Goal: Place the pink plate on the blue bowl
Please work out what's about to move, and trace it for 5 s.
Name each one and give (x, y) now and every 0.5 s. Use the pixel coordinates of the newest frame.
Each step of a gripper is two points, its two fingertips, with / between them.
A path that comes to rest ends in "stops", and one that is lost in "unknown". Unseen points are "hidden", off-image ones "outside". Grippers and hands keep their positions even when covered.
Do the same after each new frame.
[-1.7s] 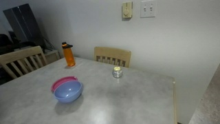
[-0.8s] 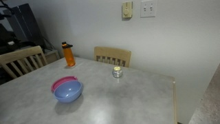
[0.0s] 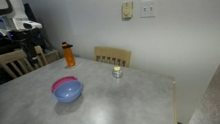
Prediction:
gripper: (36, 62)/(31, 59) (44, 68)/(39, 64) (42, 66)/(39, 62) (39, 63)/(38, 61) (43, 66)/(42, 65) (50, 71)/(50, 69) (58, 77)/(59, 73) (63, 76)/(67, 71) (63, 75)/(65, 71) (63, 77)/(69, 72) (67, 79)/(75, 75)

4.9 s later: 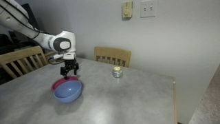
pink plate: (65, 86) (65, 86) (65, 85) (64, 84) (57, 81) (50, 77) (43, 70) (49, 71) (54, 74) (58, 77) (62, 80)
gripper: (66, 79)/(75, 75) (69, 79)/(78, 76) (72, 79)/(78, 76) (74, 78)/(76, 78) (70, 77)/(71, 76) (62, 74)/(62, 74) (53, 66)/(54, 67) (58, 67)/(59, 67) (66, 72)/(67, 72) (71, 74)/(72, 74) (73, 73)/(75, 73)

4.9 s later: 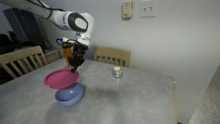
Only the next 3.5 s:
pink plate: (62, 79) (62, 82) (63, 86) (63, 89) (66, 89) (68, 89) (69, 90) (69, 91)
gripper: (73, 72)/(74, 72) (75, 76)/(76, 76) (76, 80)/(77, 80) (77, 81)/(78, 81) (79, 81)/(81, 81) (81, 81)/(83, 80) (81, 83)/(83, 82) (77, 82)/(86, 79)

